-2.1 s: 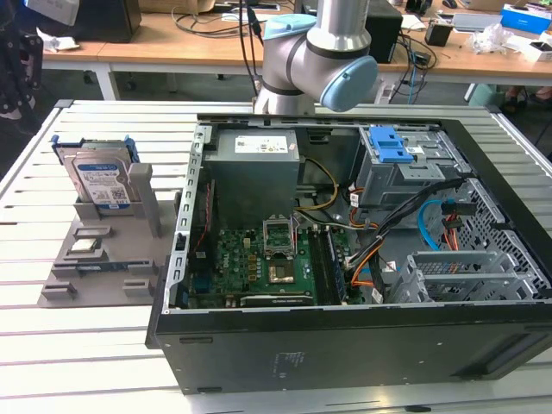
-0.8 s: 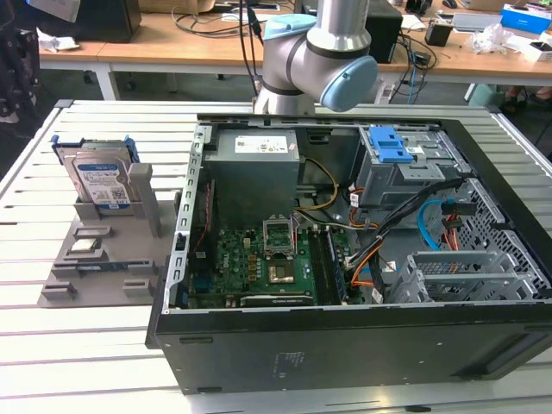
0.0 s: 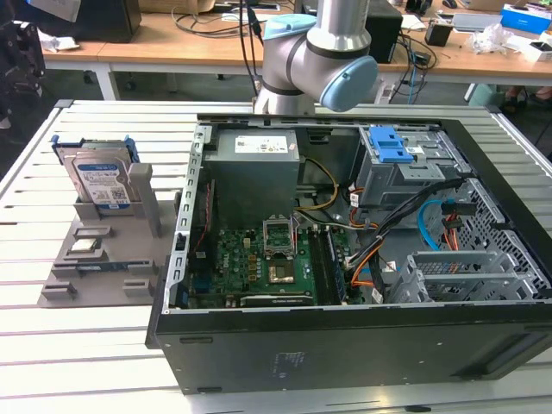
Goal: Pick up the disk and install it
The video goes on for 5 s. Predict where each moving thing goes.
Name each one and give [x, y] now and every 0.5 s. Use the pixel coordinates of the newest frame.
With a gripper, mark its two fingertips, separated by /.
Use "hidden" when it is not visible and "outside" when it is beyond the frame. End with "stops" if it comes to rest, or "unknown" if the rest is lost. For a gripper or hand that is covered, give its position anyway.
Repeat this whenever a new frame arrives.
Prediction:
gripper: [40, 120]/[21, 142] [44, 115]/[25, 136] [47, 111]/[29, 131] [49, 108]/[32, 127] [51, 105]/[34, 125] [52, 105]/[36, 124] [53, 105]/[37, 124] [56, 110]/[40, 129] [58, 115]/[43, 134] [62, 118]/[49, 137] [66, 115]/[54, 134]

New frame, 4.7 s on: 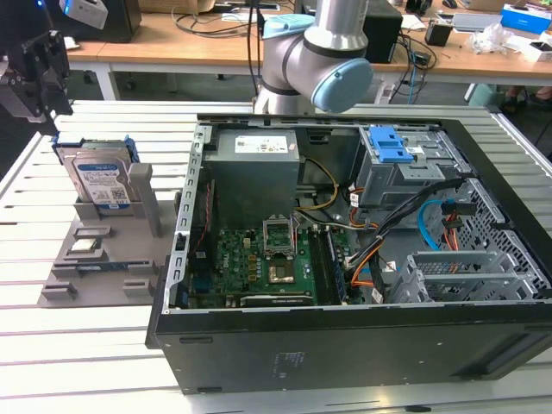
gripper: [64, 117]/[51, 136] [67, 115]/[55, 134] [69, 119]/[57, 137] [70, 121]/[58, 139] [72, 124]/[60, 143] [74, 130]/[63, 148] [79, 136]/[68, 155] [85, 142]/[75, 161] [90, 149]/[81, 167] [93, 152]/[84, 170] [97, 156]/[88, 174]

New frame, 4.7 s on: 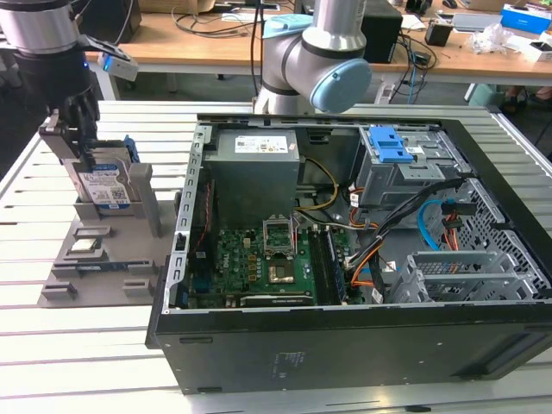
hard disk in blue caddy: [103, 178] [103, 178] [103, 178] [103, 177] [103, 177] [103, 176] [103, 175] [103, 174] [103, 173] [100, 167] [98, 161]
gripper: [94, 154]/[86, 172] [98, 157]/[90, 175] [98, 157]/[90, 175] [98, 157]/[90, 174] [97, 161]/[92, 172] [97, 161]/[92, 172] [97, 161]/[92, 172] [97, 161]/[92, 172] [96, 158]/[91, 169] [94, 152]/[89, 163] [92, 145]/[87, 156]

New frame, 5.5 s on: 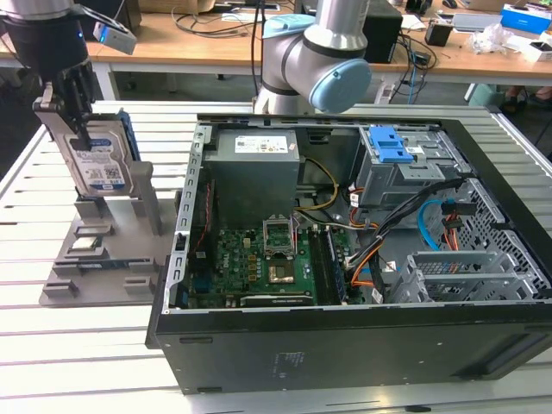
hard disk in blue caddy: [97, 156] [95, 151] [93, 146] [91, 141] [89, 134] [87, 128] [85, 123] [84, 116] [82, 110] [79, 104] [77, 98]
gripper: [90, 140]/[85, 151] [87, 133]/[82, 143] [85, 127]/[79, 138] [83, 123]/[77, 133] [80, 115]/[74, 125] [78, 109]/[72, 119] [76, 102]/[69, 113] [73, 95]/[66, 105] [71, 89]/[64, 99] [68, 82]/[61, 92] [65, 75]/[58, 85]

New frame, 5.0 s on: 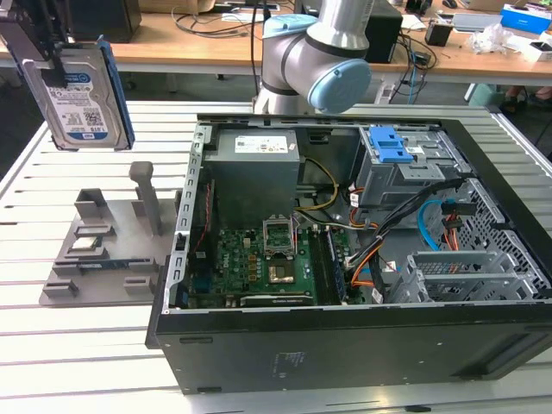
hard disk in blue caddy: [77, 98] [74, 90] [72, 83] [69, 75] [66, 67] [64, 59] [61, 51] [58, 43] [56, 38] [56, 37] [62, 37]
gripper: [65, 75]/[58, 85] [62, 67]/[55, 77] [60, 60]/[52, 69] [56, 51]/[48, 60] [53, 42]/[44, 51] [50, 35]/[41, 43] [47, 26]/[38, 34] [43, 17]/[34, 25] [41, 10]/[31, 18] [41, 10]/[31, 18] [46, 10]/[36, 18]

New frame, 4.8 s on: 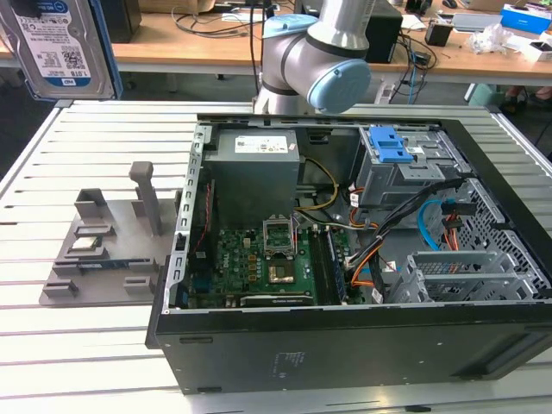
hard disk in blue caddy: [57, 37] [70, 38] [83, 38] [96, 38] [110, 39] [123, 39] [138, 39] [151, 40] [164, 40] [181, 40] [199, 41]
gripper: [43, 10]/[33, 18] [55, 10]/[46, 18] [67, 10]/[59, 18] [85, 11]/[77, 18] [98, 11]/[91, 19] [110, 11]/[104, 19] [124, 11]/[118, 19] [139, 12]/[134, 19] [155, 12]/[151, 20] [172, 13]/[169, 20] [188, 13]/[186, 21]

